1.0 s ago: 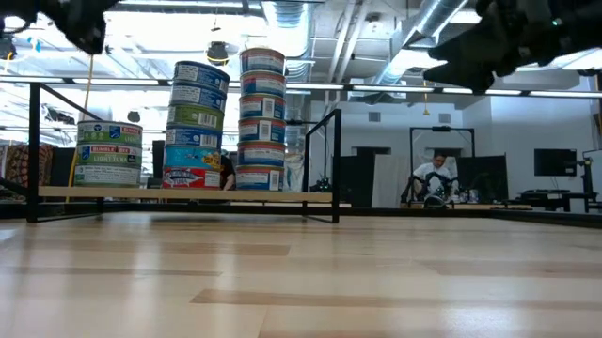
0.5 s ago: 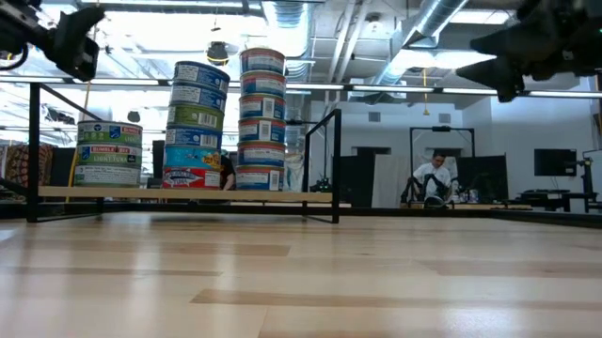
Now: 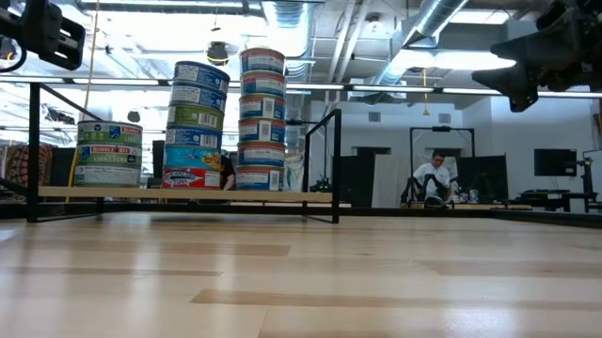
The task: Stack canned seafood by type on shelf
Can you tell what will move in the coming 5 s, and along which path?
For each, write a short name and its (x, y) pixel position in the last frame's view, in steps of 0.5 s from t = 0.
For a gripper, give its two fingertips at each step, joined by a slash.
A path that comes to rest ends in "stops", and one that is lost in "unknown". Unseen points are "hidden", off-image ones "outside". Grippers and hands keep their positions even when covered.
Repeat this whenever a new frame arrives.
robot's left gripper: outside (65, 32)/outside (119, 110)/(80, 88) (130, 120)/(92, 103) (148, 128)/(121, 115) stops
robot's right gripper: (486, 55)/(468, 79) (492, 59)/(474, 82) (485, 62)/(472, 83) (473, 62)/(467, 83) (464, 84)/(463, 102) (465, 96)/(464, 112) (467, 109)/(467, 123) stops

